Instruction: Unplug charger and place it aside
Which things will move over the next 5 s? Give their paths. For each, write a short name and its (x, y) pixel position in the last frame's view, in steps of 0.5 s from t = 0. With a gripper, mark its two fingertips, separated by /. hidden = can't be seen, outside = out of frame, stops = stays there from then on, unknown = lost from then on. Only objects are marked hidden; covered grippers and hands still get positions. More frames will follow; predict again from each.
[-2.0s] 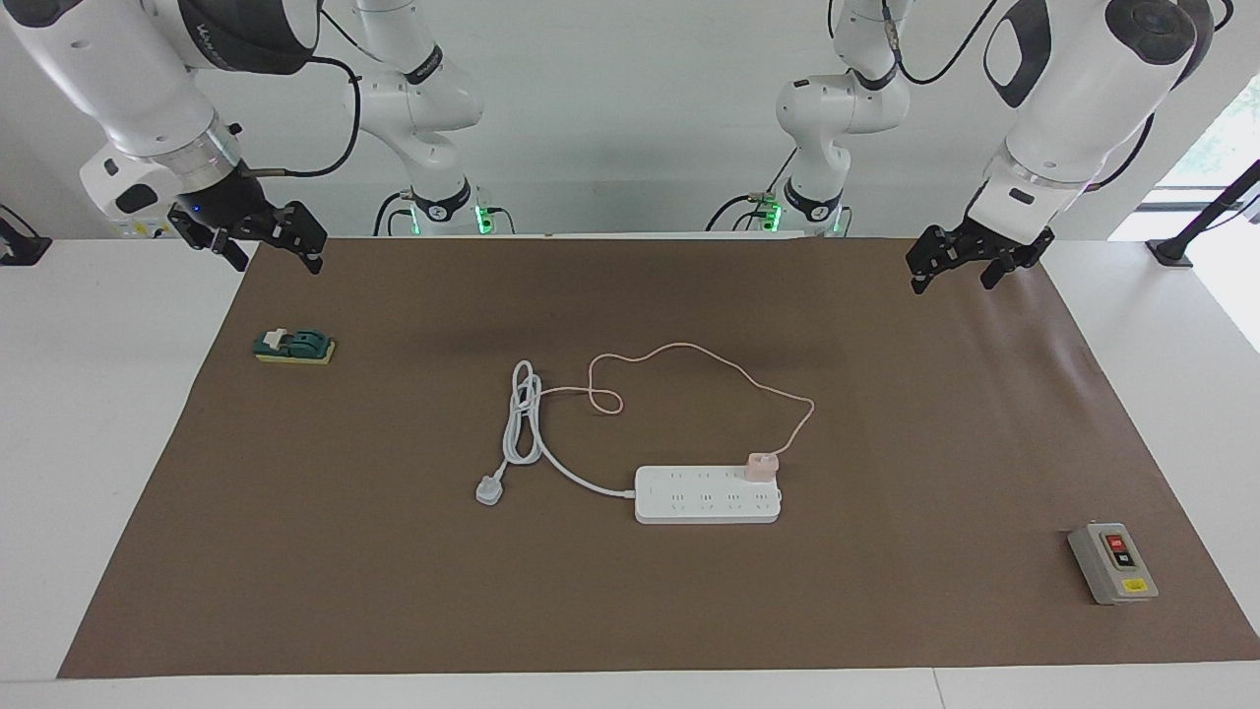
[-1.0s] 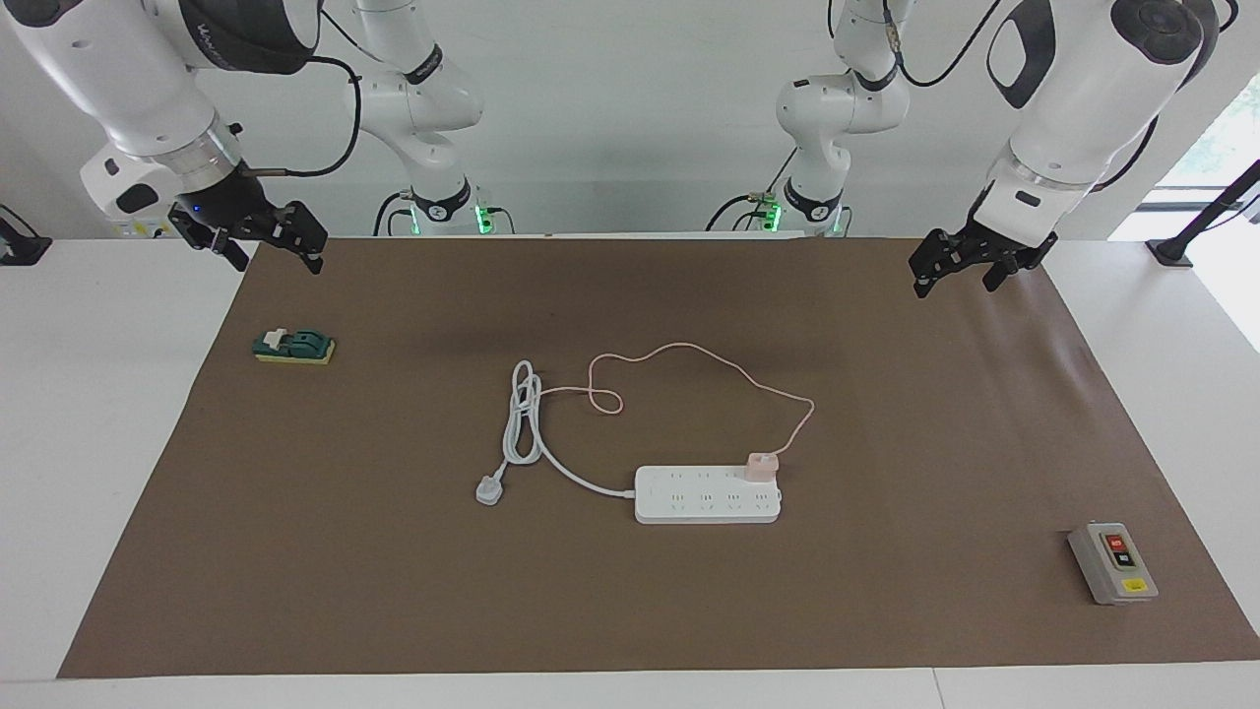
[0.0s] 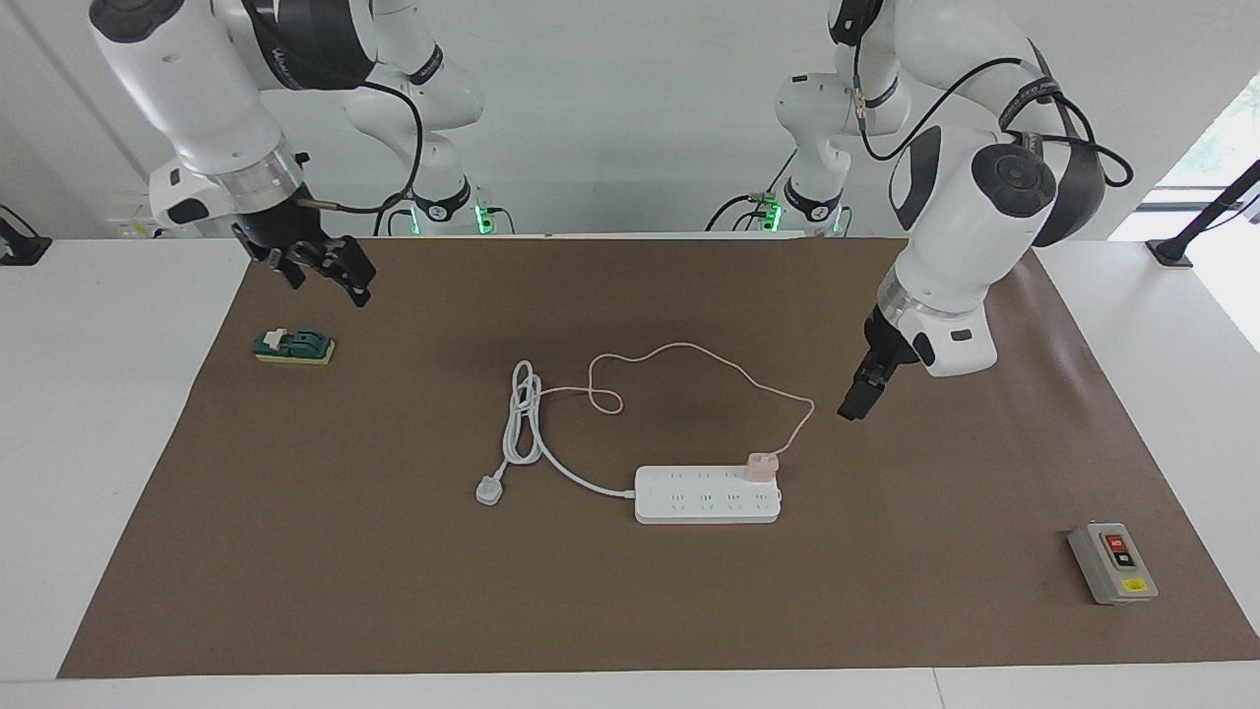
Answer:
robot's left gripper: (853, 407)/(877, 361) (816, 454)/(821, 399) (796, 474)/(791, 418) (777, 509)/(771, 454) (780, 510)/(774, 455) (776, 499)/(771, 444) (773, 489)/(768, 435) (768, 491)/(762, 439) (770, 492)/(765, 441) (766, 484)/(762, 451) (765, 478)/(763, 461)
robot's right gripper: (289, 282)/(352, 296) (412, 339)/(444, 378) (487, 388)/(500, 437) (541, 419)/(545, 472) (562, 426)/(569, 477) (579, 433)/(583, 484) (615, 438)/(614, 489) (630, 447)/(633, 497) (636, 437)/(643, 487) (635, 447)/(645, 497) (636, 463)/(647, 512)

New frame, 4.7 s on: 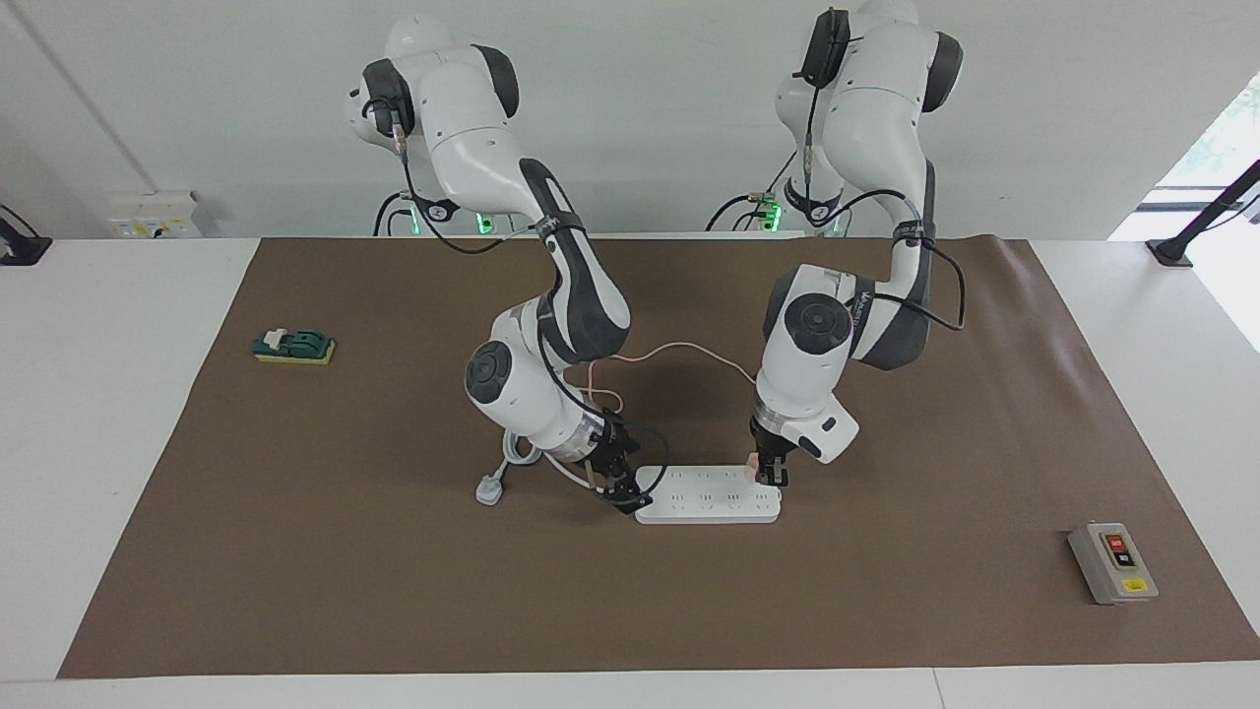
pink charger with cable: (762, 467) (762, 467) (762, 467) (762, 467) (762, 467) (762, 467) (762, 467) (770, 452) (782, 444) (853, 419) (884, 408)
robot's left gripper: (765, 479)/(762, 458) (765, 478)/(763, 461) (765, 478)/(763, 461) (765, 478)/(763, 461) (765, 478)/(763, 461) (765, 478)/(763, 461) (765, 478)/(763, 461) (781, 457)/(778, 439) (798, 454)/(799, 436) (855, 425)/(866, 410) (887, 399)/(903, 390)

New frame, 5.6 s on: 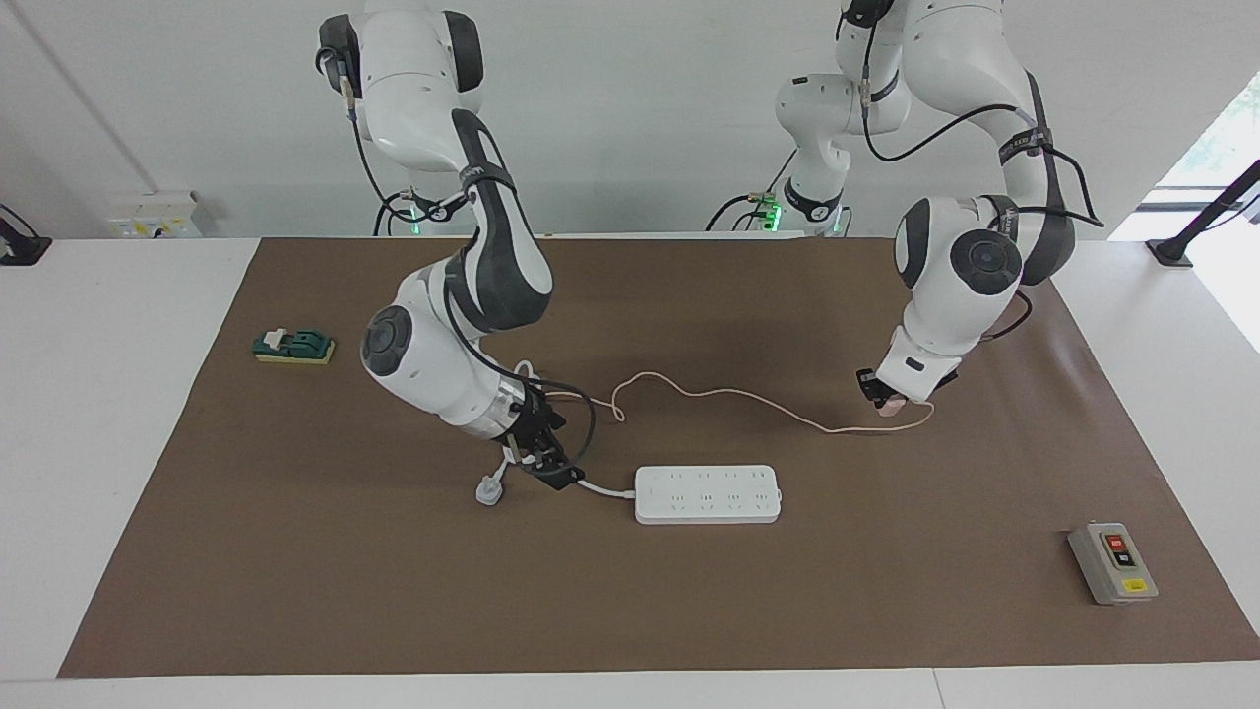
pink charger with cable: (892, 404) (885, 403) (890, 392) (901, 396) (912, 400) stops
robot's left gripper: (882, 406)/(900, 404) (873, 401)/(891, 400) (880, 391)/(897, 389) (910, 378)/(951, 375) (951, 350)/(1008, 344) (977, 337)/(1034, 322) (970, 305)/(1026, 286) (977, 274)/(1033, 257) (923, 280)/(988, 273) (898, 275)/(964, 274) (913, 275)/(979, 273)
robot's right gripper: (546, 422)/(566, 468) (449, 375)/(495, 406) (361, 331)/(419, 351) (313, 299)/(380, 306) (306, 278)/(373, 284) (284, 287)/(354, 288) (282, 286)/(352, 287) (276, 278)/(347, 279) stops

